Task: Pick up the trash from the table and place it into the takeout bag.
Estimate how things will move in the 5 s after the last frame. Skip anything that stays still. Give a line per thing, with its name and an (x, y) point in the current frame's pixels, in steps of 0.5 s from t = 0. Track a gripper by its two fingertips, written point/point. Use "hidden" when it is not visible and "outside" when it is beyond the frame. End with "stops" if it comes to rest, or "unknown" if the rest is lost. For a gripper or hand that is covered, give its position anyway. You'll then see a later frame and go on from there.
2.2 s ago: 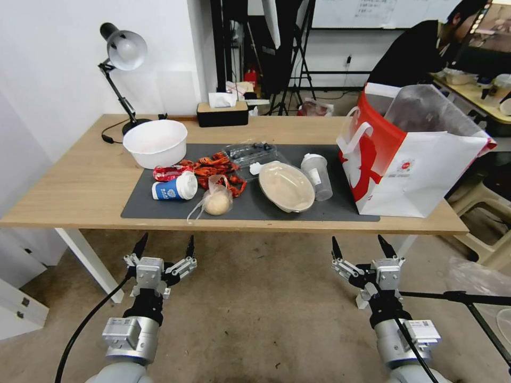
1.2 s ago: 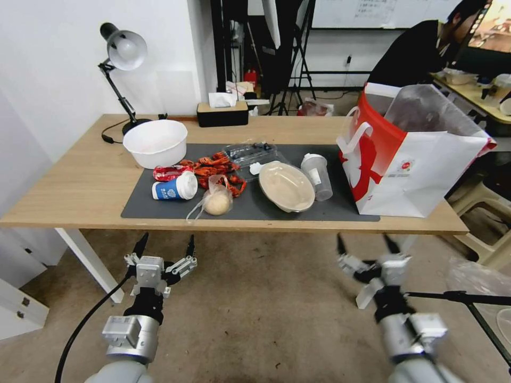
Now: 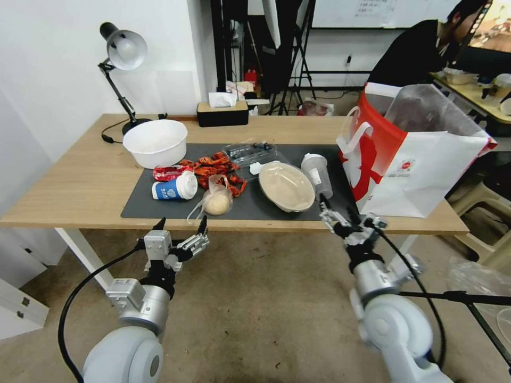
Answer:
beige paper bowl: (287, 187) (286, 186) (285, 186) (286, 180) (311, 135) (414, 84) (424, 105) hidden hidden hidden hidden
robot's right gripper: (347, 207)/(321, 195) (315, 208)/(293, 195) (305, 203)/(294, 195) (307, 200)/(306, 200) (346, 146)/(346, 146) (464, 89)/(464, 89) (473, 102)/(466, 101) (467, 100)/(443, 90) (399, 155)/(360, 153) (377, 214)/(337, 213) (371, 223)/(332, 220)

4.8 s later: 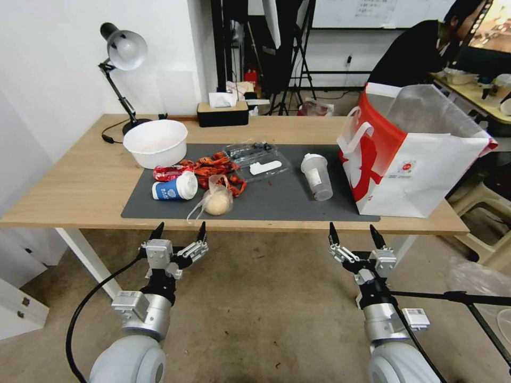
clear plastic cup with lid: (317, 176) (317, 176) (317, 176) (317, 176) (316, 176) (316, 159) (379, 73) (411, 92) hidden hidden hidden
robot's right gripper: (370, 226)/(332, 224) (374, 205)/(336, 201) (357, 194)/(324, 187) (343, 192)/(313, 185) (329, 193)/(313, 188) (328, 172)/(313, 168) (392, 106)/(375, 101) (445, 112)/(422, 100) (440, 107)/(409, 87) (389, 129)/(349, 130) (390, 187)/(347, 189)

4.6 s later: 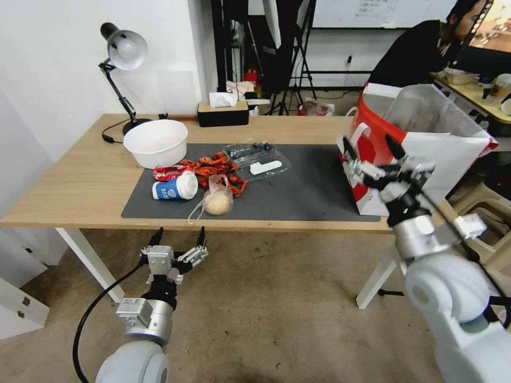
plastic-wrapped bun: (216, 199) (216, 199) (216, 199) (216, 199) (216, 199) (216, 199) (217, 196) (220, 195) (223, 181) (230, 164) (259, 137)
robot's left gripper: (164, 229)/(204, 228) (164, 229)/(203, 228) (164, 229)/(203, 228) (174, 217)/(212, 219) (194, 203)/(228, 206) (201, 201)/(231, 201) (202, 196)/(231, 198) (209, 198)/(226, 200) (216, 197)/(218, 198) (225, 170)/(225, 170) (257, 147)/(258, 147)
robot's right gripper: (385, 140)/(344, 144) (390, 199)/(348, 199) (387, 226)/(346, 223) (381, 225)/(341, 222) (377, 224)/(337, 221) (380, 225)/(340, 222) (383, 226)/(343, 222) (383, 226)/(343, 222) (383, 226)/(343, 222) (384, 226)/(344, 222) (390, 226)/(349, 221)

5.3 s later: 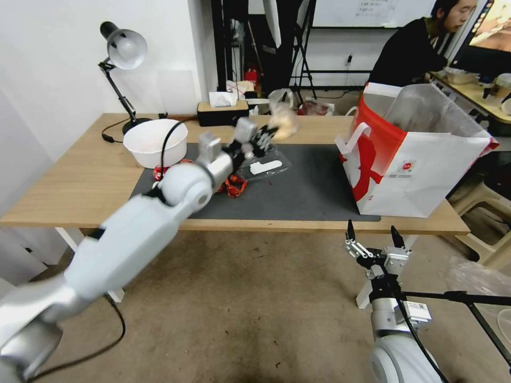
plastic-wrapped bun: (282, 119) (363, 82) (397, 94) (418, 106) (418, 114) (418, 115) hidden hidden hidden hidden hidden
robot's left gripper: (282, 122)/(283, 122) (360, 87)/(360, 88) (401, 88)/(401, 89) (415, 115)/(415, 116) (402, 116)/(403, 117) (404, 105)/(413, 117) (399, 68)/(430, 92) (338, 58)/(382, 63) (288, 92)/(325, 94) (235, 113)/(268, 117) (203, 138)/(236, 144)

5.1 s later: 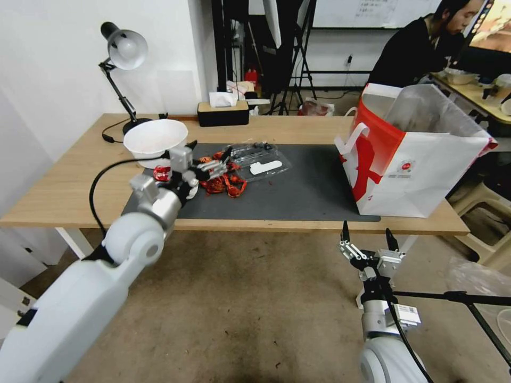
robot's left gripper: (198, 143)/(231, 149) (179, 180)/(214, 188) (160, 201)/(196, 206) (153, 216)/(189, 219) (154, 198)/(190, 205) (160, 179)/(192, 191) (168, 170)/(189, 192) (161, 175)/(178, 199) (158, 178)/(173, 202) (169, 176)/(183, 199) (177, 182)/(182, 193)
robot's right gripper: (386, 229)/(346, 222) (385, 229)/(344, 223) (385, 228)/(344, 222) (382, 228)/(342, 222) (381, 228)/(341, 222) (379, 228)/(339, 222) (380, 228)/(340, 222) (374, 227)/(334, 221) stops

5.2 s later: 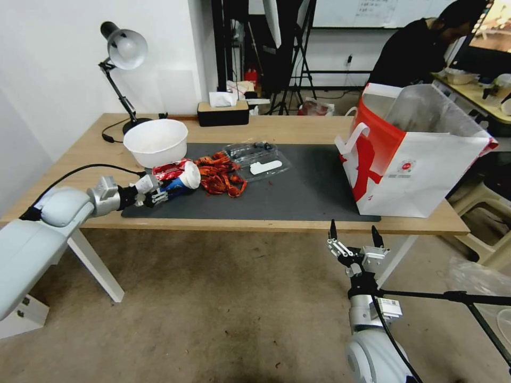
blue paper cup with white lid: (180, 181) (196, 154) (234, 117) (285, 93) (342, 80) (385, 82) (409, 92) (426, 95) (428, 92) (412, 91) hidden
robot's left gripper: (178, 184)/(181, 189) (191, 164)/(191, 164) (234, 124)/(234, 124) (280, 104)/(281, 105) (345, 87)/(345, 88) (375, 89)/(375, 89) (403, 102)/(403, 102) (421, 101)/(421, 101) (411, 96)/(411, 96) (408, 84)/(411, 102) (412, 57)/(428, 93)
robot's right gripper: (372, 226)/(333, 221) (370, 227)/(332, 221) (373, 228)/(334, 222) (376, 228)/(337, 222) (381, 227)/(341, 220) stops

